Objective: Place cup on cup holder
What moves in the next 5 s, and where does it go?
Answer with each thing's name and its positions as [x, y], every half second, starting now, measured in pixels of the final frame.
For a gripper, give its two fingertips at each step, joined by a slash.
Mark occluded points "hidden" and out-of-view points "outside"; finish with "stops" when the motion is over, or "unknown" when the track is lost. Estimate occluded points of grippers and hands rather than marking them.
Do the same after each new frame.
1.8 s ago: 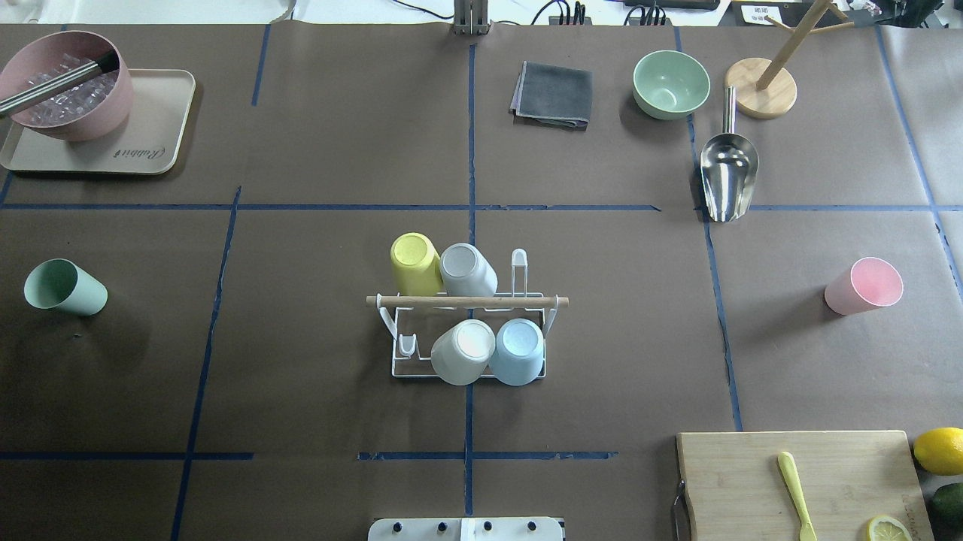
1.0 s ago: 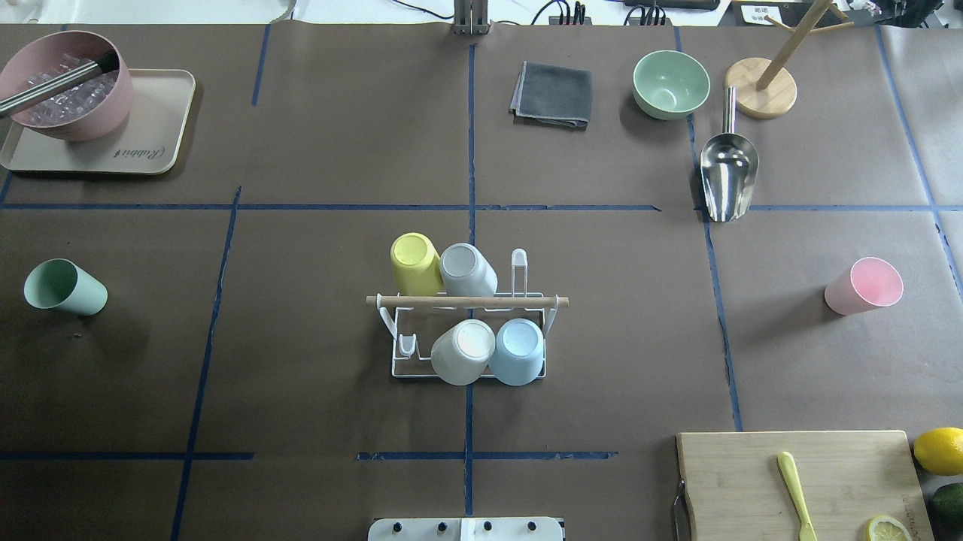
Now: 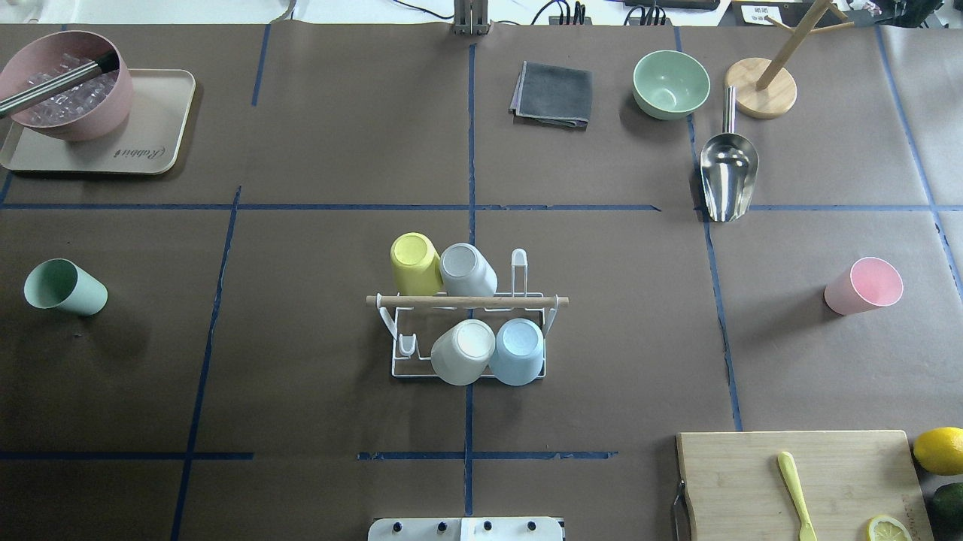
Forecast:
robot's left gripper: outside outside outside outside outside outside/[38, 182] [35, 198]/[85, 217] [72, 231]/[118, 253] [66, 262]/[113, 283] [57, 284]/[104, 305] [51, 295]/[99, 315]
robot's right gripper: outside outside outside [916, 215]/outside [874, 221]/[932, 223] [859, 238]/[913, 240] [846, 256]/[899, 260] [837, 273]/[889, 277] [829, 283]/[880, 286] [826, 292]/[877, 294] [827, 297]/[869, 299]

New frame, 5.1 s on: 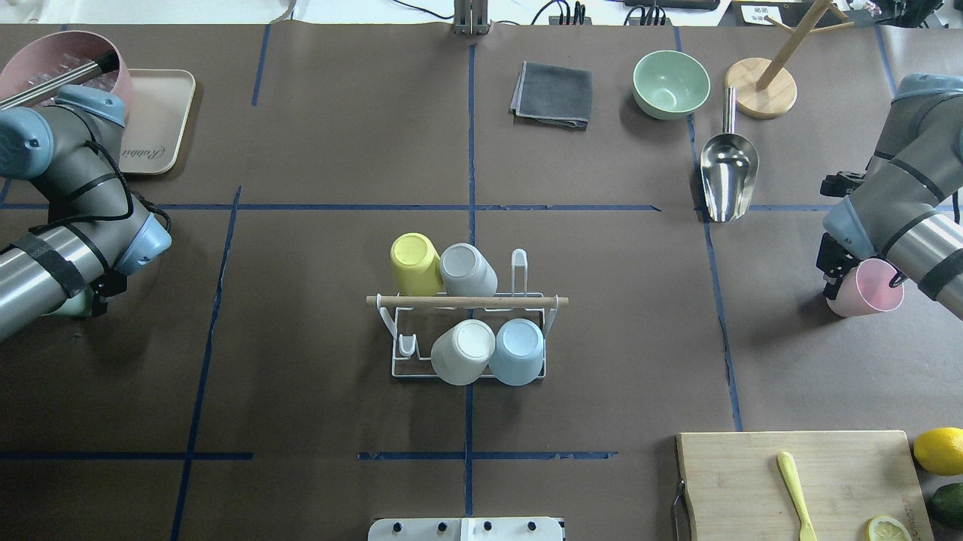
mint green cup: [62, 290] [44, 288] [34, 241] [97, 189] [157, 140] [233, 133] [302, 137] [363, 208] [366, 271] [377, 295] [393, 307]
pink cup: [867, 289] [855, 264] [848, 224] [821, 214] [789, 204] [760, 187] [725, 162] [672, 161] [607, 167] [562, 176] [524, 185]
robot's left gripper: [51, 298]/[98, 317] [48, 304]/[85, 318] [47, 251]/[84, 265] [101, 186]/[132, 208] [169, 133]/[202, 161] [243, 121]/[270, 155] [317, 126]/[342, 167] [382, 187]/[409, 234] [383, 256]/[408, 302] [397, 269]/[422, 314] [414, 274]/[438, 318]
robot's right gripper: [828, 298]/[865, 299] [818, 274]/[853, 274] [807, 232]/[842, 231] [784, 219]/[809, 207] [753, 215]/[771, 196] [734, 205]/[741, 177] [703, 183]/[708, 148] [649, 182]/[658, 144] [580, 192]/[593, 152] [528, 177]/[545, 136] [495, 184]/[514, 143]

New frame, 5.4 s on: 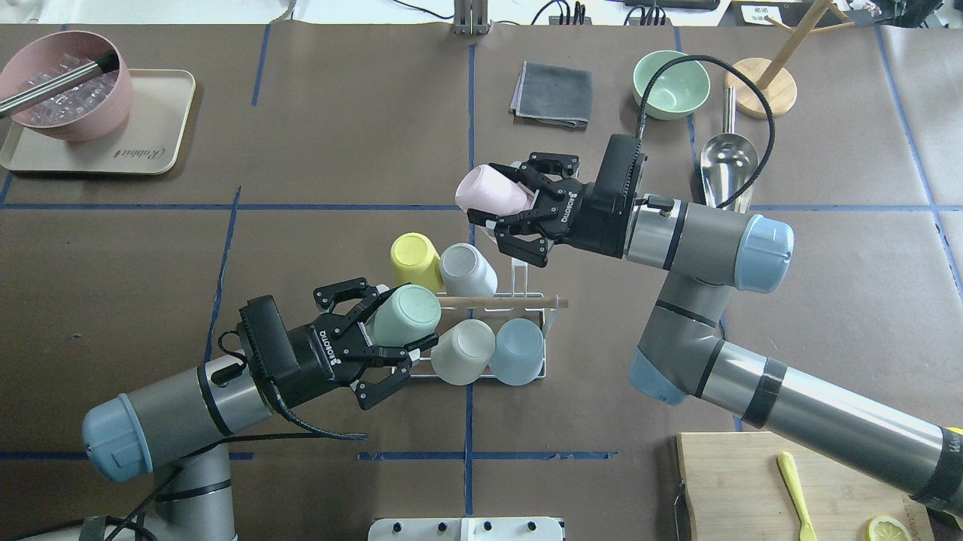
mint green cup: [405, 317] [407, 324] [409, 332] [411, 339] stops
pink cup: [494, 192] [497, 206] [501, 220] [505, 234] [504, 239] [504, 254] [515, 270] [519, 276] stops
robot's left gripper: [419, 291]/[442, 335] [419, 302]/[442, 346] [416, 300]/[439, 343] [405, 294]/[437, 354] [403, 288]/[436, 349] [368, 245]/[405, 310] [325, 169]/[368, 229] [259, 109]/[299, 165] [127, 80]/[172, 122] [2, 102]/[65, 127] outside
robot's right gripper: [470, 212]/[488, 172] [465, 245]/[482, 204] [476, 253]/[492, 212] [481, 255]/[497, 214] [482, 259]/[497, 219] [484, 276]/[499, 233] [491, 280]/[511, 223] [504, 223]/[524, 167] [523, 167]/[548, 118] [554, 149]/[588, 111] [612, 166]/[655, 137]

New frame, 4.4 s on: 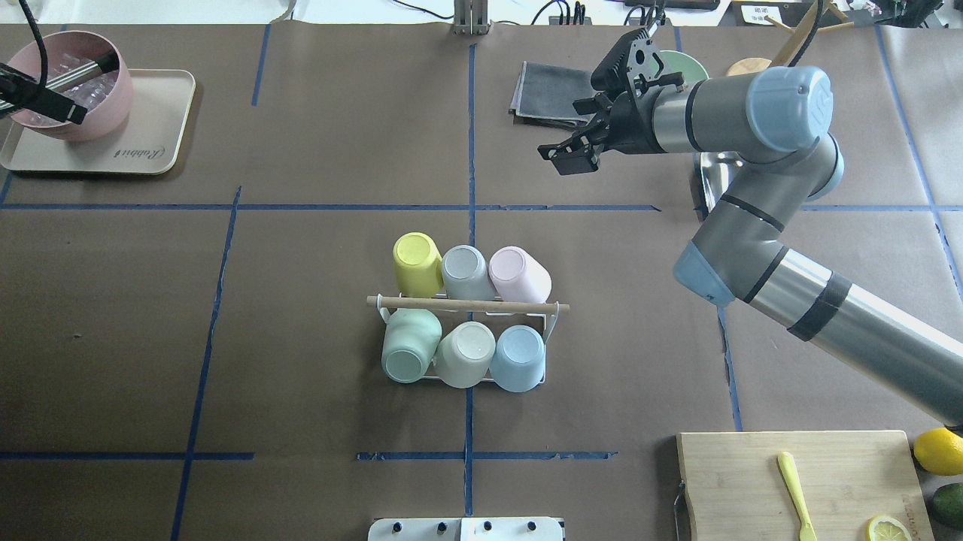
robot's left gripper: [19, 91]/[80, 120] outside outside outside outside outside outside outside outside outside outside
robot's right gripper: [545, 151]/[577, 111] [601, 162]/[642, 131] [640, 180]/[686, 153] [710, 176]/[758, 159] [879, 142]/[935, 146] outside outside outside outside stops

